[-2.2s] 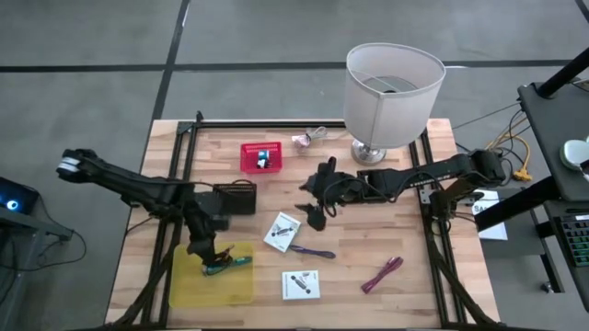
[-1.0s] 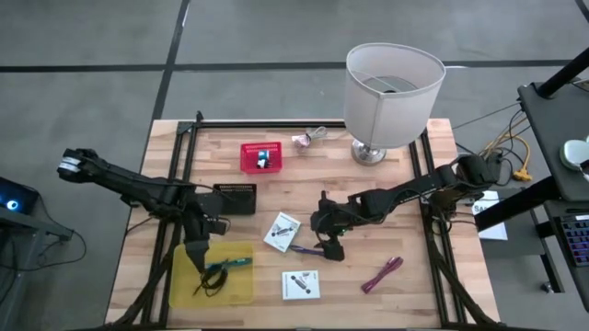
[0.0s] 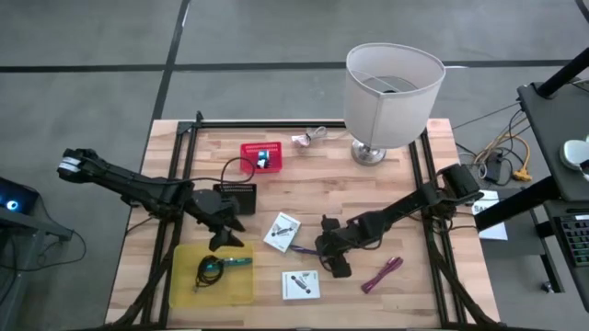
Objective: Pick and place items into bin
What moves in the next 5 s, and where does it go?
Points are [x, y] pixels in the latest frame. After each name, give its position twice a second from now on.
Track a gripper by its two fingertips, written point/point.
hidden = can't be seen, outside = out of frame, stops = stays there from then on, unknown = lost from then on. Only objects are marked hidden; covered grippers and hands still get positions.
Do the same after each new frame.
purple bundled cable: [313, 252] [311, 250] [299, 234] [286, 218] [275, 211] [266, 219] [257, 227] [245, 246] [234, 265] [229, 273] [229, 274]
robot's left gripper: [246, 233]/[244, 246] [247, 233]/[245, 246] [258, 225]/[254, 239] [267, 188]/[265, 207] [275, 193]/[274, 205] [273, 197]/[273, 198] [255, 218]/[255, 218] [219, 260]/[218, 260] [214, 265]/[212, 271] [209, 269]/[205, 276] [212, 267]/[208, 275]
robot's right gripper: [323, 262]/[321, 249] [324, 252]/[324, 251] [302, 238]/[302, 238] [286, 216]/[286, 216] [285, 214]/[286, 214] [287, 224]/[286, 221] [299, 238]/[299, 224] [303, 238]/[303, 224] [310, 246]/[309, 230] [359, 271]/[352, 258] [379, 288]/[368, 277]

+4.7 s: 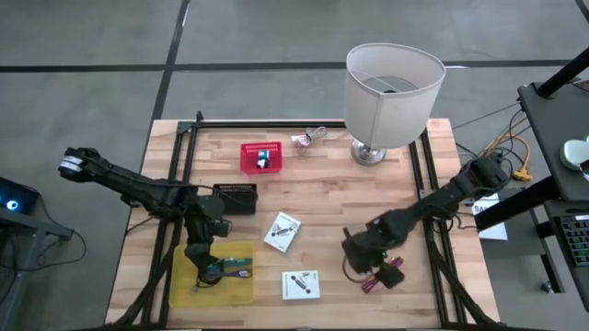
magenta bundled cable: [382, 274] hidden hidden [329, 247] [298, 216] [283, 194] [284, 195] [278, 202] [240, 237] [212, 262] [213, 272]
robot's left gripper: [209, 269]/[205, 276] [212, 267]/[208, 275] [212, 267]/[208, 275] [218, 266]/[214, 274] [267, 208]/[263, 225] [285, 196]/[285, 212] [291, 194]/[291, 203] [287, 208]/[287, 208] [236, 249]/[236, 250] [203, 271]/[203, 273] [192, 274]/[192, 281]
robot's right gripper: [374, 283]/[363, 271] [377, 288]/[367, 276] [368, 277]/[368, 276] [315, 246]/[315, 246] [284, 191]/[284, 191] [281, 184]/[281, 184] [281, 184]/[281, 184] [282, 196]/[282, 189] [290, 208]/[291, 192] [290, 207]/[292, 192] [294, 211]/[296, 194]

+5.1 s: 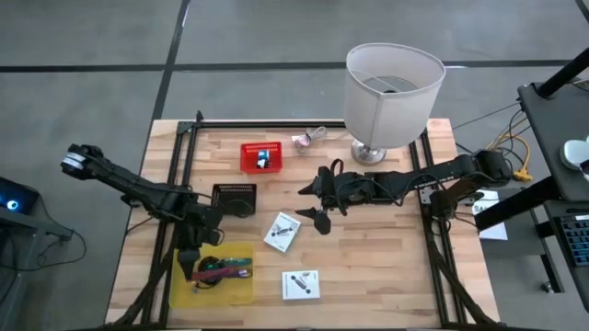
white product box: [301, 285] [301, 285] [301, 285] [301, 285] [301, 285] [302, 284] [300, 273] [278, 233] [278, 226] [279, 219] [274, 212]
robot's left gripper: [191, 274]/[189, 281] [186, 273]/[186, 280] [198, 265]/[197, 272] [202, 262]/[200, 269] [202, 262]/[201, 270] [201, 263]/[200, 270] [211, 262]/[207, 269] [243, 227]/[240, 237] [262, 213]/[262, 221] [269, 210]/[269, 213] [269, 205]/[269, 205]
robot's right gripper: [295, 211]/[297, 194] [295, 213]/[297, 198] [311, 270]/[304, 256] [303, 277]/[300, 265] [303, 277]/[301, 265] [305, 271]/[305, 270] [302, 265]/[302, 264] [285, 218]/[285, 218] [285, 208]/[285, 208] [286, 207]/[286, 206] [291, 208]/[292, 203]

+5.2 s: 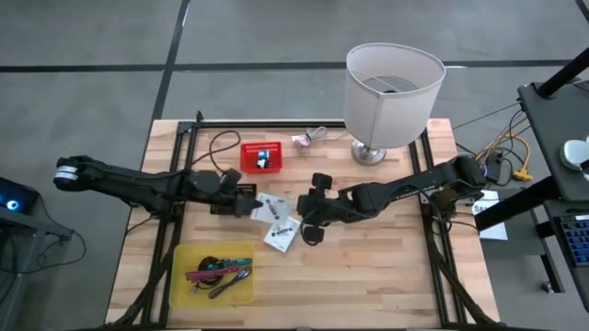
white product box: [271, 209] [247, 198] [229, 193] [228, 196] [224, 199] stops
robot's left gripper: [264, 202]/[264, 203] [238, 191]/[239, 191] [221, 190]/[222, 189] [220, 193]/[223, 192] [219, 193]/[224, 192] [216, 186]/[220, 186] [210, 167]/[208, 169] stops
robot's right gripper: [298, 210]/[300, 201] [299, 210]/[302, 200] [299, 210]/[302, 200] [299, 208]/[302, 198] [299, 208]/[301, 198] [298, 208]/[300, 198] [280, 220]/[279, 211] [277, 229]/[273, 220] [272, 229]/[266, 221] [274, 227]/[268, 221] [279, 229]/[273, 224]

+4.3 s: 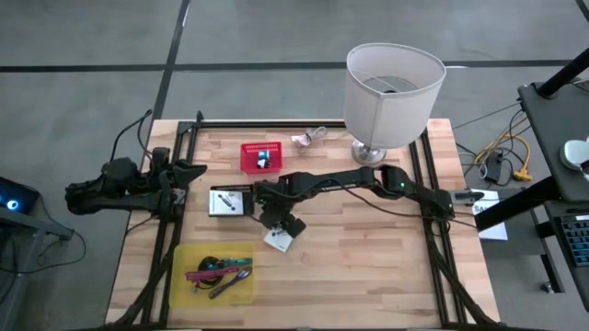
white product box: [283, 232] [286, 234] [289, 237] [291, 240] [284, 241] [254, 228] [231, 201] [232, 195] [233, 196] [235, 200] [236, 200]
robot's right gripper: [275, 228]/[269, 221] [277, 228]/[271, 222] [283, 233]/[279, 229] [288, 235]/[286, 234] [280, 233]/[280, 233] [254, 223]/[254, 223] [230, 186]/[230, 186] [233, 180]/[233, 180] [236, 185]/[236, 184] [236, 189]/[236, 182] [243, 195]/[242, 190]

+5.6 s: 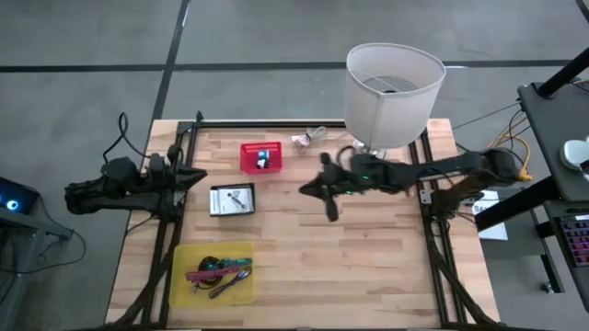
robot's left gripper: [209, 172]/[209, 173] [211, 178]/[211, 179] [213, 182]/[213, 182] [226, 187]/[226, 187] [230, 189]/[230, 189] stops
robot's right gripper: [296, 190]/[296, 190] [337, 193]/[337, 193] [366, 188]/[366, 188] stops

